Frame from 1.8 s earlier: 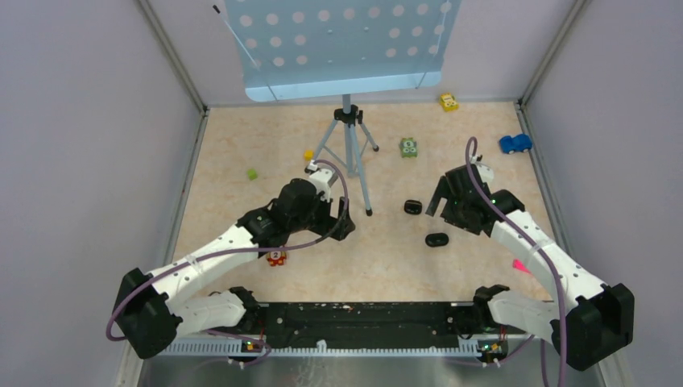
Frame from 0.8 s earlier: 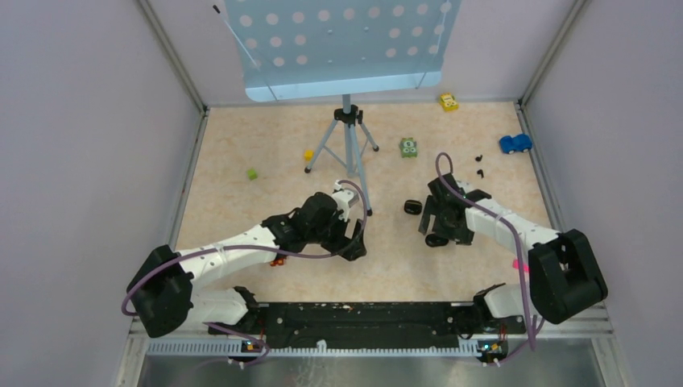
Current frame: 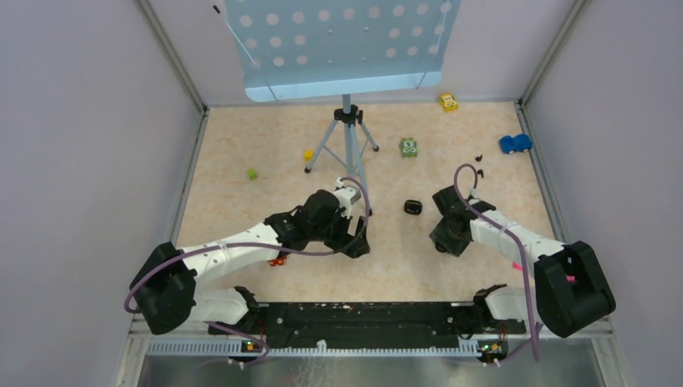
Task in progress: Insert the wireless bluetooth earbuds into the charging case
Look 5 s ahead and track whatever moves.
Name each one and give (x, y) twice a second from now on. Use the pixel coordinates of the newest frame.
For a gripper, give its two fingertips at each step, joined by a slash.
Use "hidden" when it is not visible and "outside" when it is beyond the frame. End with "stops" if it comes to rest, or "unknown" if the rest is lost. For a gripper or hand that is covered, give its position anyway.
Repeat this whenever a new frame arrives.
black charging case: (437, 239) (417, 233) (393, 225) (384, 225) (381, 226) (379, 225) (376, 219) (375, 214) (376, 213) (374, 216) (372, 218)
robot's left gripper: (345, 238)/(368, 250) (351, 238)/(375, 245) (358, 222)/(376, 214) (367, 222)/(379, 215) (373, 223)/(383, 218) (378, 222)/(381, 221) (371, 215)/(374, 213) (375, 210)/(375, 209) (374, 210)/(374, 208) (373, 214)/(373, 213) (371, 215)/(371, 214)
robot's right gripper: (437, 242)/(448, 250) (414, 233)/(424, 236) (386, 228)/(395, 227) (379, 232)/(387, 230) (376, 231)/(384, 229) (373, 231)/(384, 228) (382, 210)/(398, 211) (381, 207)/(386, 210) (381, 209)/(383, 211) (376, 211)/(377, 213) (372, 215)/(372, 215)

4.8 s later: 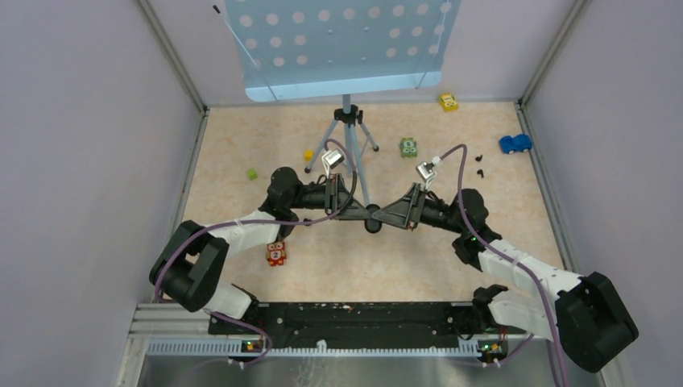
robot's left gripper: (372, 215)/(372, 214) (371, 216)/(370, 214) (369, 216)/(368, 214) (367, 216)/(366, 214) (361, 217)/(361, 213) (355, 215)/(357, 217) (354, 213)/(357, 213) (359, 211)/(358, 207) (364, 212)/(362, 210) (367, 205)/(367, 205) (367, 207)/(367, 206)

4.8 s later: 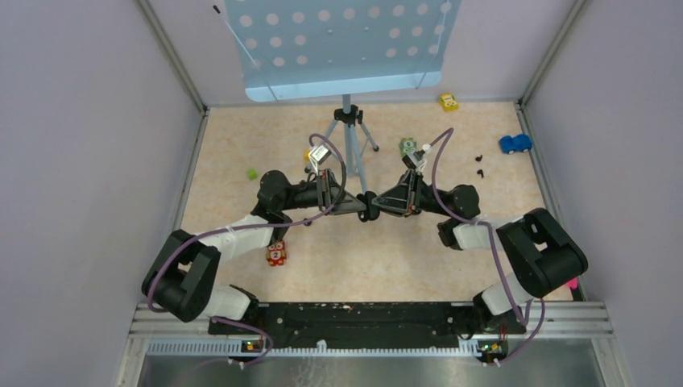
black charging case: (368, 206) (369, 207) (368, 209) (366, 209) (365, 208) (365, 208) (365, 206) (377, 213) (383, 215) (382, 212) (380, 209)
robot's right gripper: (369, 202)/(368, 203) (372, 200)/(367, 205) (376, 200)/(381, 201) (361, 216)/(376, 216) (364, 210)/(377, 211) (366, 210)/(371, 210) (366, 207)/(370, 207) (384, 217)/(388, 218) (389, 218)/(391, 219) (384, 213)/(384, 214) (384, 209)/(383, 210)

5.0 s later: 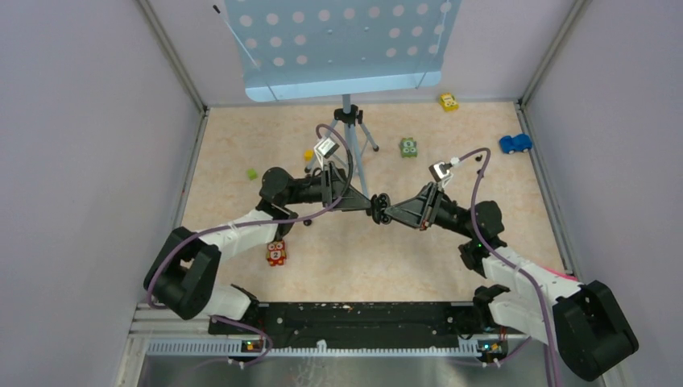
black charging case: (380, 208) (380, 208) (380, 208) (380, 207) (380, 206) (380, 205) (380, 205) (377, 204) (370, 215) (366, 219) (364, 222)
robot's left gripper: (375, 204)/(371, 202) (378, 208)/(375, 207) (380, 207)/(379, 206) (379, 208)/(379, 207) (380, 207)/(379, 205) (379, 208)/(379, 206) (379, 208)/(379, 207) (375, 206)/(376, 206) (367, 219)/(369, 219) (364, 224)/(366, 224) (361, 226)/(363, 228)
robot's right gripper: (384, 209)/(383, 210) (384, 209)/(383, 210) (384, 210)/(382, 211) (383, 208)/(382, 209) (383, 207)/(382, 208) (383, 206)/(382, 207) (383, 206)/(381, 209) (386, 194)/(398, 198) (457, 182)/(475, 196) (488, 155)/(504, 165) (480, 170)/(491, 175)

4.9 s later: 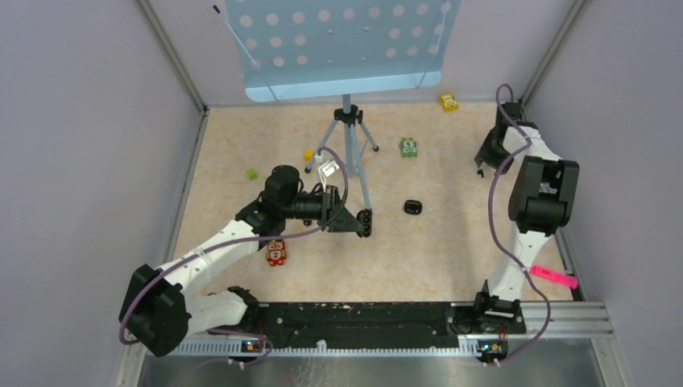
black charging case: (364, 222) (363, 223) (362, 223) (363, 223) (367, 231) (368, 235) (368, 235) (368, 236) (365, 237) (327, 216) (283, 200)
black earbud: (480, 173) (480, 173) (480, 180) (455, 200) (437, 229) (432, 238) (432, 234) (431, 230) (431, 229) hidden hidden
robot's left gripper: (362, 226)/(364, 227) (361, 227)/(363, 228) (360, 227)/(362, 228) (360, 227)/(362, 228) (364, 235)/(366, 235) (367, 237)/(368, 238) (367, 237)/(368, 238) (366, 239)/(367, 239) (365, 239)/(366, 239) (327, 221)/(329, 220) (285, 203)/(289, 199)
robot's right gripper: (480, 168)/(494, 174) (478, 174)/(485, 177) (479, 178)/(483, 180) (460, 198)/(464, 200) (431, 227)/(434, 228) (430, 235)/(433, 237) (431, 234)/(439, 237) (431, 231)/(440, 235) (427, 221)/(436, 225) (383, 240)/(392, 240) (313, 238)/(322, 235)

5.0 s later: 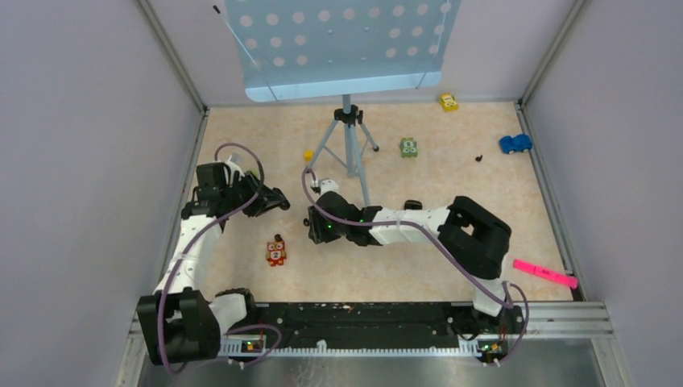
black charging case: (280, 199) (275, 195) (276, 197) (288, 205) (323, 221) (336, 224) stops
robot's left gripper: (280, 202)/(284, 198) (276, 198)/(279, 194) (276, 198)/(279, 194) (283, 204)/(286, 201) (319, 220)/(322, 218) (334, 228)/(337, 226) stops
robot's right gripper: (310, 235)/(318, 232) (306, 227)/(314, 225) (308, 223)/(311, 222) (340, 235)/(342, 234) (387, 252)/(390, 252) (394, 255)/(403, 255) (388, 257)/(390, 256) (390, 263)/(392, 262) (390, 258)/(393, 256) (393, 255)/(396, 253) (393, 253)/(398, 251)

